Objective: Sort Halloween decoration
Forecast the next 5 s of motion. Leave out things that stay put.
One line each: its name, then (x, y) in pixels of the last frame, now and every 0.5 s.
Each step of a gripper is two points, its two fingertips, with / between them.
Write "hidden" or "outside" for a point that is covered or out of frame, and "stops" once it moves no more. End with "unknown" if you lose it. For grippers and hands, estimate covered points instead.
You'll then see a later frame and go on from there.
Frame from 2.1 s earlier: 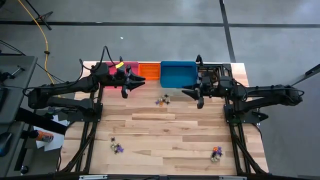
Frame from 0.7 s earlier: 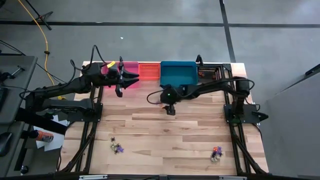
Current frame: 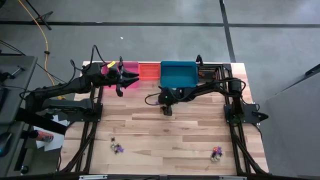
orange toy spider: hidden hidden hidden hidden (186, 85) (186, 79) hidden hidden hidden (211, 74) hidden
robot's left gripper: (139, 75)/(139, 78) (139, 75)/(139, 78) (139, 75)/(139, 79) (139, 73)/(139, 77) (143, 75)/(143, 78) (145, 78)/(146, 81) stops
robot's right gripper: (161, 109)/(161, 102) (160, 106)/(160, 103) (161, 104)/(161, 101) (174, 90)/(174, 88) (183, 85)/(184, 83) (183, 81)/(184, 78) (203, 64)/(205, 63) (207, 70)/(210, 70) (206, 74)/(209, 74) (203, 72)/(209, 71) (180, 74)/(182, 70)

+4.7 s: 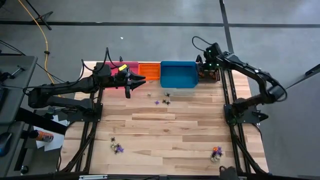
robot's right gripper: (197, 68)/(202, 67) (174, 83)/(174, 80) (173, 80)/(173, 80) (180, 104)/(180, 104) (211, 139)/(216, 137) (213, 152)/(218, 149) (213, 149)/(219, 147) (213, 150)/(219, 148) (214, 149)/(218, 148) (211, 147)/(214, 146) (195, 126)/(197, 126)

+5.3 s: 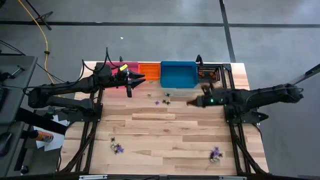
orange toy spider: (189, 103) (177, 80) (167, 80) (176, 74) hidden hidden (204, 75) stops
robot's left gripper: (145, 76)/(145, 79) (149, 80)/(149, 83) (152, 83)/(152, 85) (152, 83)/(152, 86) (152, 84)/(152, 86) (152, 82)/(152, 84) (152, 81)/(152, 84) (151, 75)/(152, 77) (150, 83)/(150, 83) (154, 83)/(154, 83) (152, 77)/(152, 77)
robot's right gripper: (187, 102)/(188, 102) (175, 82)/(175, 80) (166, 82)/(167, 79) (175, 77)/(176, 75) (199, 72)/(201, 71) (205, 72)/(208, 72) (205, 71)/(210, 70) (197, 64)/(201, 62) (202, 83)/(202, 83) stops

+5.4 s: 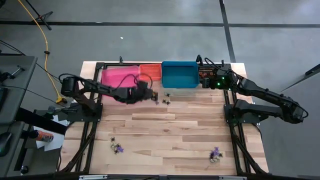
pink tray: (120, 81) (121, 81) (122, 80) (122, 78) (119, 75) (122, 75) stops
robot's left gripper: (152, 91)/(152, 91) (131, 98)/(131, 98) (131, 91)/(131, 91) (127, 90)/(127, 90) (118, 87)/(118, 87) (119, 86)/(119, 86) (134, 75)/(134, 75) (152, 85)/(152, 85) (155, 85)/(155, 85) (152, 82)/(152, 82) (152, 80)/(152, 80)

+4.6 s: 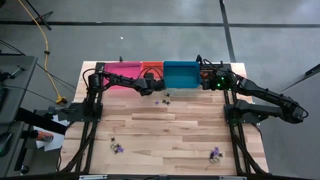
robot's left gripper: (152, 80)/(152, 80) (152, 81)/(152, 81) (151, 82)/(151, 82) (143, 82)/(143, 82) (144, 81)/(144, 81) (147, 89)/(147, 89) (145, 77)/(145, 77) (145, 81)/(145, 81) (144, 77)/(144, 77) (144, 80)/(144, 80) (148, 84)/(148, 84)

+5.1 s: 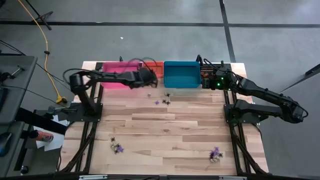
robot's left gripper: (146, 79)/(146, 79) (140, 79)/(140, 79) (141, 79)/(141, 80) (142, 78)/(143, 83) (143, 77)/(145, 82) (142, 76)/(144, 81) (142, 76)/(144, 81) (144, 78)/(145, 82) (144, 82)/(144, 84) (145, 84)/(145, 85) (144, 92)/(144, 92)

